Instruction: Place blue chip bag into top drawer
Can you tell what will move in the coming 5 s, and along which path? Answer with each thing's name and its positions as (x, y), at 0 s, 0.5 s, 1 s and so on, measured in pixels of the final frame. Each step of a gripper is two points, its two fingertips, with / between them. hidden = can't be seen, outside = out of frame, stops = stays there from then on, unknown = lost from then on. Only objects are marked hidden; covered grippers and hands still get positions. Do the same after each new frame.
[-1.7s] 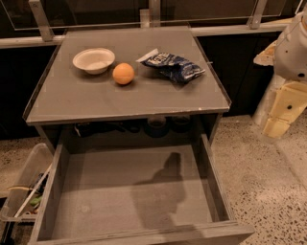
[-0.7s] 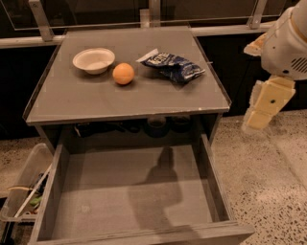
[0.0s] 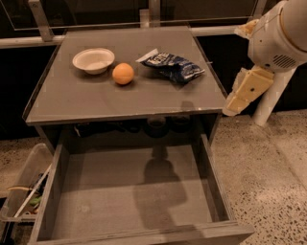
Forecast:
blue chip bag: (171, 66) (171, 66) (171, 66) (171, 66) (171, 66) (171, 66) (171, 66) (171, 66) (170, 62) (169, 58) (169, 61)
robot gripper: (228, 113)/(235, 32) (226, 111)/(235, 30) (220, 107)/(228, 31) (211, 102)/(219, 33) (201, 97)/(210, 35) (190, 92)/(199, 37) (181, 87)/(191, 41) (177, 85)/(188, 46) (176, 82)/(183, 52) (175, 78)/(180, 57) (177, 70)/(177, 61)

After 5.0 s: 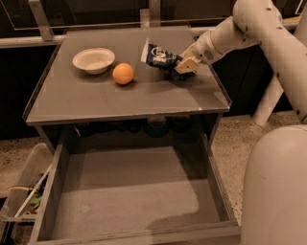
blue chip bag: (169, 61) (169, 61) (171, 61) (174, 64) (179, 69) (184, 75) (188, 86) (189, 101) (186, 118) (182, 135) (175, 151)
robot gripper: (177, 70)/(177, 61) (177, 70)/(177, 61) (178, 70)/(179, 60) (182, 72)/(184, 61) (189, 78)/(190, 66) (195, 85)/(197, 71) (201, 97)/(203, 83) (204, 112)/(205, 98) (201, 128)/(201, 113) (197, 145)/(198, 129) (189, 160)/(190, 145)

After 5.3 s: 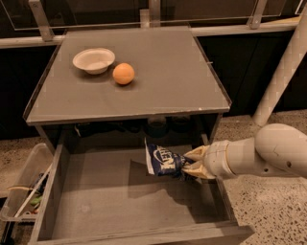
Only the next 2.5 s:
blue chip bag: (170, 162) (166, 163) (155, 168) (152, 169) (151, 170) (151, 171)
robot gripper: (183, 170)/(183, 156) (178, 170)/(179, 158) (167, 173)/(168, 161) (164, 174)/(165, 163) (163, 176)/(164, 164) (163, 178)/(164, 165)

